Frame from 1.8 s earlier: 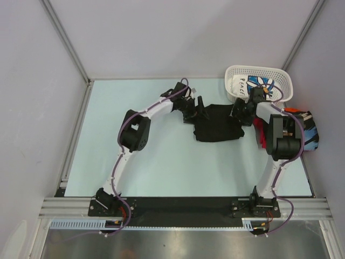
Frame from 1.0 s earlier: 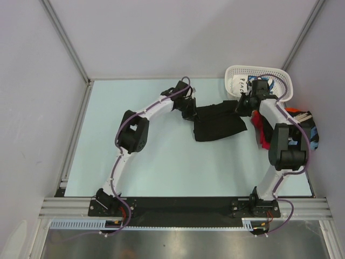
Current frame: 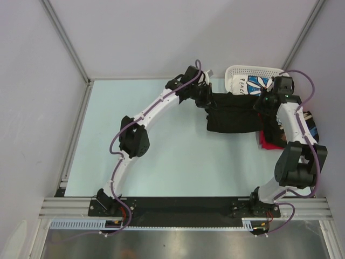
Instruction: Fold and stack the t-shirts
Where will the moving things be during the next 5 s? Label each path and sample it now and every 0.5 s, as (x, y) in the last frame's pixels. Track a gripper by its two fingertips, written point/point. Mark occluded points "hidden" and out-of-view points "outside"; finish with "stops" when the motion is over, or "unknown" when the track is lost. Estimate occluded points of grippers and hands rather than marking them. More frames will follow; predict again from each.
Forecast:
plain black t-shirt: (234, 113) (252, 109) (262, 119) (261, 123) (262, 123) (267, 119) (277, 115) (286, 116) (291, 119) stops
robot's left gripper: (217, 109)/(217, 109) (238, 104)/(238, 104) (246, 117)/(246, 117) (241, 125)/(249, 119) (221, 116)/(229, 108) (213, 112)/(221, 105) (212, 114)/(221, 107) (212, 115)/(220, 108) (208, 115)/(217, 108) (202, 118)/(213, 114) (198, 127)/(209, 122)
robot's right gripper: (251, 109)/(251, 109) (272, 103)/(272, 103) (282, 115)/(282, 115) (280, 119)/(280, 119) (280, 119)/(280, 119) (289, 109)/(289, 109) (305, 110)/(305, 110) (316, 116)/(316, 116) (303, 112)/(320, 123) (259, 110)/(278, 117) (259, 124)/(279, 123)

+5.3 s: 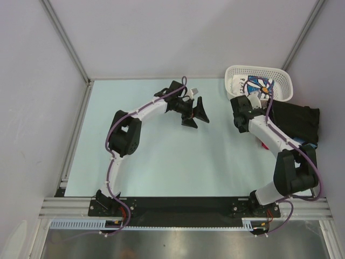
robot's left gripper: (198, 127)/(209, 122) (197, 126)/(208, 121) (196, 126)/(207, 120) (197, 125)/(208, 120) (197, 125)/(208, 120) (200, 125)/(210, 119) (202, 121)/(212, 116) (211, 110)/(220, 104) (205, 136)/(214, 129) (200, 135)/(208, 130) (184, 131)/(194, 125)
robot's right gripper: (261, 127)/(279, 124) (259, 134)/(270, 130) (268, 125)/(269, 125) (272, 127)/(278, 125) (289, 124)/(289, 124) (305, 127)/(305, 127) (293, 123)/(293, 123) (284, 119)/(300, 123) (295, 119)/(308, 131) (293, 132)/(295, 148) (297, 135)/(290, 148)

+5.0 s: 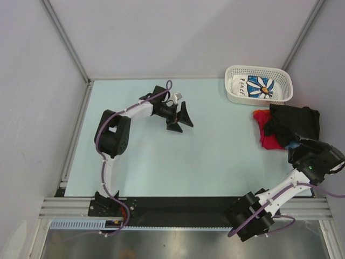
plain black t-shirt: (293, 122) (293, 122) (293, 122) (294, 122) (294, 122) (293, 122) (292, 121) (292, 120) (289, 117) (285, 98) (251, 88)
robot's left gripper: (183, 131)/(193, 126) (187, 141)/(198, 139) (185, 141)/(197, 140) (183, 142)/(194, 139) (180, 142)/(191, 138) (179, 141)/(189, 138) (178, 142)/(189, 139) (176, 141)/(186, 138) (175, 141)/(186, 138) (173, 141)/(184, 138) (171, 136)/(183, 135)
robot's right gripper: (297, 134)/(291, 147) (294, 134)/(290, 147) (305, 133)/(299, 147) (310, 135)/(304, 150) (296, 129)/(291, 144) (291, 124)/(288, 138) (293, 121)/(290, 135) (300, 119)/(297, 133) (292, 120)/(292, 120) (293, 81)/(293, 81) (255, 64)/(255, 64)

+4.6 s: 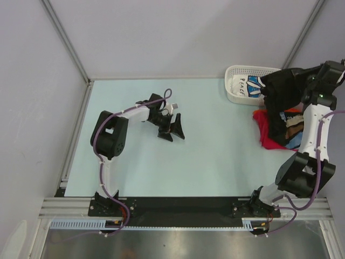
plain black t-shirt: (285, 90) (240, 87) (204, 76) (213, 105) (176, 104) (182, 112) (196, 126) stops
robot's left gripper: (173, 140)/(184, 138) (169, 134)/(181, 133) (159, 115)/(173, 114) (158, 114)/(173, 113) (137, 93)/(156, 91) (108, 78)/(129, 73) (130, 79)/(149, 77) (190, 106)/(204, 107) (231, 121)/(240, 116) (241, 138)/(249, 130) (180, 74)/(186, 65)
robot's right gripper: (293, 72)/(293, 72) (245, 69)/(245, 69) (204, 64)/(204, 64) (213, 99)/(213, 99) (175, 88)/(175, 88) (192, 121)/(192, 121) (209, 127)/(211, 128) (238, 89)/(255, 95) (263, 116)/(279, 125) (266, 121)/(282, 130) (256, 138)/(273, 141)

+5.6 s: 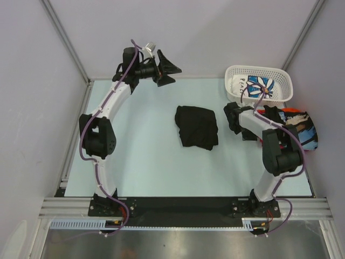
plain black t-shirt: (197, 127) (197, 127) (197, 127) (196, 127) (193, 129) (186, 129) (176, 129) (178, 132) (178, 132) (179, 132) (181, 132)
stack of red and printed t-shirts: (287, 129) (287, 129) (288, 130) (275, 131) (253, 132) (243, 134) stops
robot's left gripper: (175, 80)/(181, 71) (175, 76)/(179, 66) (174, 74)/(178, 64) (174, 72)/(177, 63) (173, 71)/(177, 62) (173, 73)/(177, 63) (164, 94)/(173, 87) (156, 130)/(167, 122) (154, 150)/(165, 138) (167, 150)/(178, 138) (177, 144)/(177, 144)
robot's right gripper: (257, 139)/(272, 136) (259, 140)/(270, 134) (276, 141)/(277, 141) (256, 140)/(258, 139) (234, 146)/(236, 145) (227, 149)/(228, 148) (183, 123)/(202, 118) (187, 122)/(205, 118) (192, 112)/(206, 113) (185, 115)/(197, 117) (188, 123)/(188, 123)

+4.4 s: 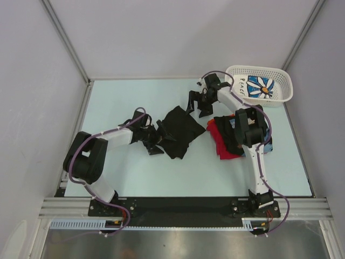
robot's left gripper: (164, 152)/(175, 140) (174, 146)/(181, 138) (170, 142)/(170, 142) (161, 134)/(167, 130) (146, 135)/(161, 127) (145, 147)/(160, 140) (149, 140)/(162, 132) (157, 139)/(157, 139) (156, 148)/(156, 147) (145, 145)/(160, 139) (149, 142)/(162, 136)
robot's right gripper: (186, 115)/(199, 117) (184, 118)/(192, 120) (192, 134)/(192, 134) (194, 140)/(195, 140) (194, 124)/(204, 123) (193, 142)/(203, 143) (188, 137)/(198, 140) (189, 150)/(196, 151) (198, 149)/(198, 149) (193, 138)/(205, 139) (193, 134)/(204, 135)

